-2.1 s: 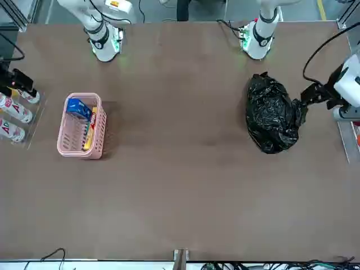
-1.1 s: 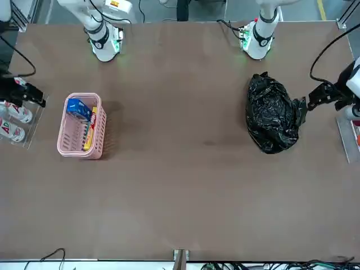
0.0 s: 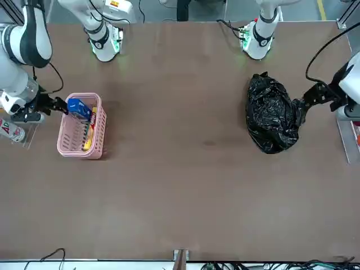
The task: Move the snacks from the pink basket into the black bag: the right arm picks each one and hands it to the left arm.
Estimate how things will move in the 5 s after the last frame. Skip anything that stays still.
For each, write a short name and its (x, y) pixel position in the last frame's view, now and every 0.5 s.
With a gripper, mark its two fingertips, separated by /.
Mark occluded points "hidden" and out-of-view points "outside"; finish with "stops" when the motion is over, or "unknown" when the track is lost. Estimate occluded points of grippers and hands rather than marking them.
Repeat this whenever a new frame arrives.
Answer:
blue cookie box: (79, 110) (79, 110) (79, 110) (79, 110) (79, 110) (79, 110) (79, 110) (79, 110) (74, 108) (66, 105) (58, 100)
left gripper: (69, 109)/(66, 114) (74, 107)/(70, 112) (78, 100)/(74, 105) (82, 100)/(77, 105) (85, 102)/(78, 107) (85, 102)/(77, 107) (85, 102)/(78, 107) (84, 102)/(78, 107) (77, 100)/(71, 105) (66, 95)/(59, 101) (56, 89)/(49, 95)
right gripper: (300, 103)/(303, 109) (301, 103)/(304, 110) (302, 103)/(305, 110) (305, 105)/(307, 111) (304, 105)/(307, 111) (304, 104)/(306, 111) (303, 104)/(306, 111) (305, 105)/(307, 111) stops

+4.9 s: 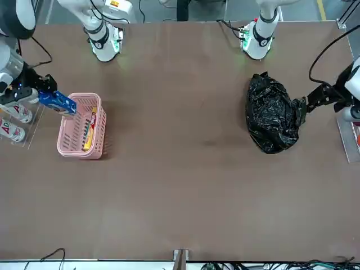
blue cookie box: (57, 102) (60, 95) (84, 98) (114, 109) (143, 120) (183, 118) (214, 114) (218, 115) (221, 115) (222, 114) (224, 113)
left gripper: (56, 90)/(49, 97) (56, 84)/(49, 90) (75, 88)/(69, 93) (103, 100)/(97, 105) (132, 112)/(126, 118) (173, 107)/(166, 112) (205, 101)/(197, 106) (208, 102)/(201, 107) (211, 101)/(204, 106) (214, 100)/(206, 105) (216, 99)/(209, 104)
right gripper: (306, 105)/(308, 112) (309, 107)/(312, 114) (309, 109)/(312, 115) (286, 112)/(289, 119) (262, 115)/(265, 122) (243, 120)/(247, 128) (237, 127)/(246, 136) (238, 129)/(247, 140) (237, 127)/(243, 140) (235, 122)/(236, 138) (233, 117)/(229, 135)

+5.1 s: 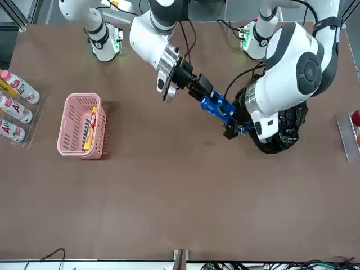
blue cookie box: (224, 113) (224, 113) (233, 113) (253, 117) (274, 122) (272, 116) (272, 115) (274, 121) stops
left gripper: (217, 98)/(209, 104) (217, 98)/(209, 104) (219, 94)/(206, 102) (213, 103)/(201, 112) (208, 112)/(196, 121) (194, 130)/(180, 141) (176, 139)/(160, 154) (145, 135)/(129, 152) (112, 122)/(95, 137) (87, 107)/(68, 118) (86, 106)/(69, 113)
right gripper: (232, 116)/(227, 135) (234, 118)/(228, 133) (244, 117)/(238, 133) (262, 119)/(257, 133) (280, 120)/(276, 133) (278, 114)/(273, 127) (278, 111)/(273, 128) (285, 108)/(280, 136) (293, 105)/(290, 140) (296, 105)/(298, 141) (296, 111)/(299, 118)

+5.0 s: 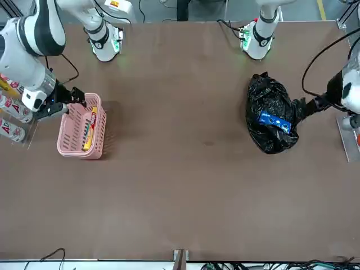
left gripper: (86, 106)/(69, 113) (91, 111)/(74, 118) (93, 113)/(77, 119) (94, 116)/(80, 121) (95, 120)/(83, 123) (97, 121)/(86, 125) (96, 122)/(87, 125) (96, 123)/(88, 125) (97, 123)/(90, 125) stops
right gripper: (296, 111)/(299, 118) (299, 102)/(302, 109) (303, 102)/(306, 108) (307, 101)/(310, 108) stops

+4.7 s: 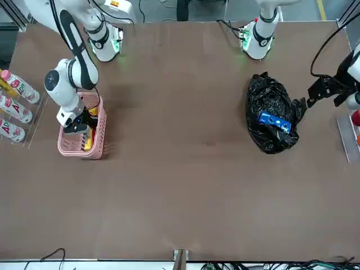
yellow and red snack pack: (91, 129) (91, 129) (87, 129) (83, 129) (82, 127) (84, 125) (84, 123) (83, 121) (81, 119) (80, 117) (94, 118)
left gripper: (97, 123)/(91, 126) (96, 124)/(91, 126) (92, 123)/(87, 127) (85, 122)/(84, 128) (83, 121)/(81, 127) (86, 119)/(84, 124) (87, 117)/(85, 122) (86, 116)/(84, 120) (83, 114)/(80, 119) (81, 112)/(78, 116) (95, 112)/(91, 116)
right gripper: (307, 101)/(309, 107) (307, 101)/(309, 107) (307, 102)/(310, 108) (308, 102)/(310, 109) (308, 102)/(311, 109) (315, 104)/(318, 111) (315, 104)/(317, 110) (315, 103)/(318, 110) (316, 103)/(318, 110) (315, 104)/(318, 111) (311, 108)/(314, 114)

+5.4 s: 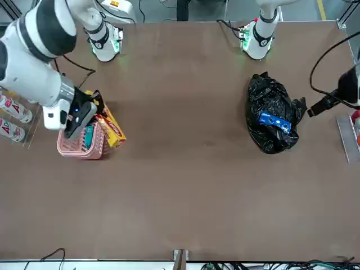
yellow and red snack pack: (105, 119) (136, 120) (172, 108) (194, 99) (206, 93) (217, 88) (222, 86) (222, 86) (222, 87) (234, 88) (249, 88)
left gripper: (105, 112)/(101, 116) (133, 109)/(126, 114) (168, 94)/(162, 103) (188, 84)/(183, 94) (199, 78)/(193, 88) (209, 72)/(204, 82) (214, 70)/(208, 80) (216, 72)/(209, 82) (218, 73)/(210, 83) (220, 70)/(209, 87) (223, 67)/(206, 90)
right gripper: (308, 111)/(310, 117) (276, 110)/(281, 117) (258, 114)/(264, 120) (247, 114)/(254, 121) (238, 112)/(246, 119) (230, 110)/(238, 118) (227, 106)/(233, 114) (229, 99)/(229, 109) (230, 93)/(226, 104) (245, 94)/(239, 106) (263, 97)/(257, 109)

